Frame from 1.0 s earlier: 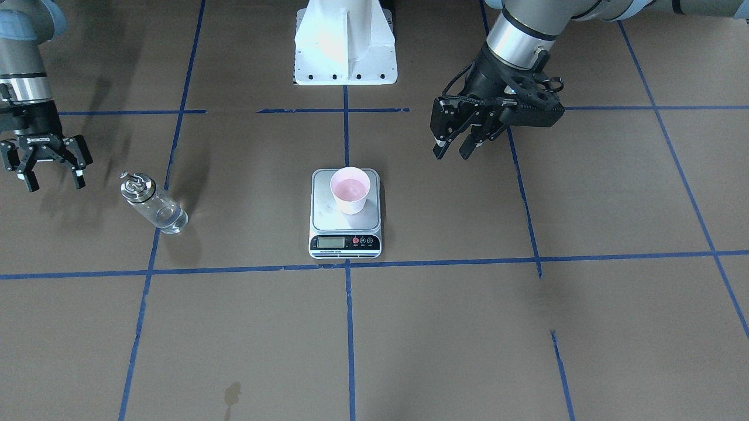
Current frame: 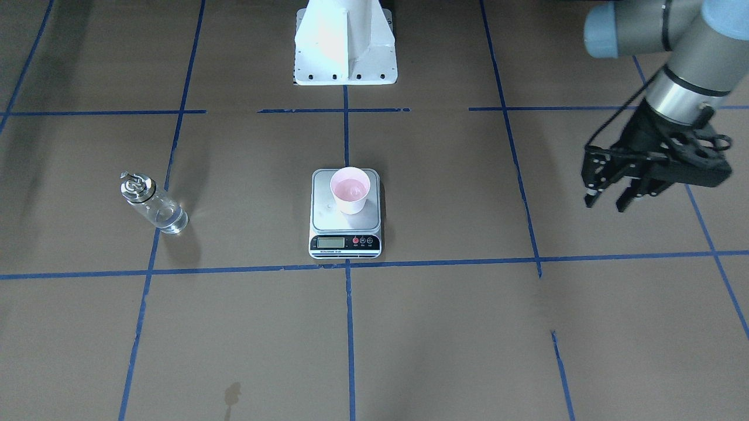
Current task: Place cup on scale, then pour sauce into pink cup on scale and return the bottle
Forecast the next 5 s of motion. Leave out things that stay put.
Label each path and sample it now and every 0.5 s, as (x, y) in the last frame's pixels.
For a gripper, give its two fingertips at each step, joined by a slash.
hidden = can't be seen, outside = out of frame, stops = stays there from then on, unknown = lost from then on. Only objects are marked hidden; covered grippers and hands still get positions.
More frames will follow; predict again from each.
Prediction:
robot's left gripper: (616, 211)/(586, 206) outside/(733, 234) outside outside outside outside outside outside outside stops

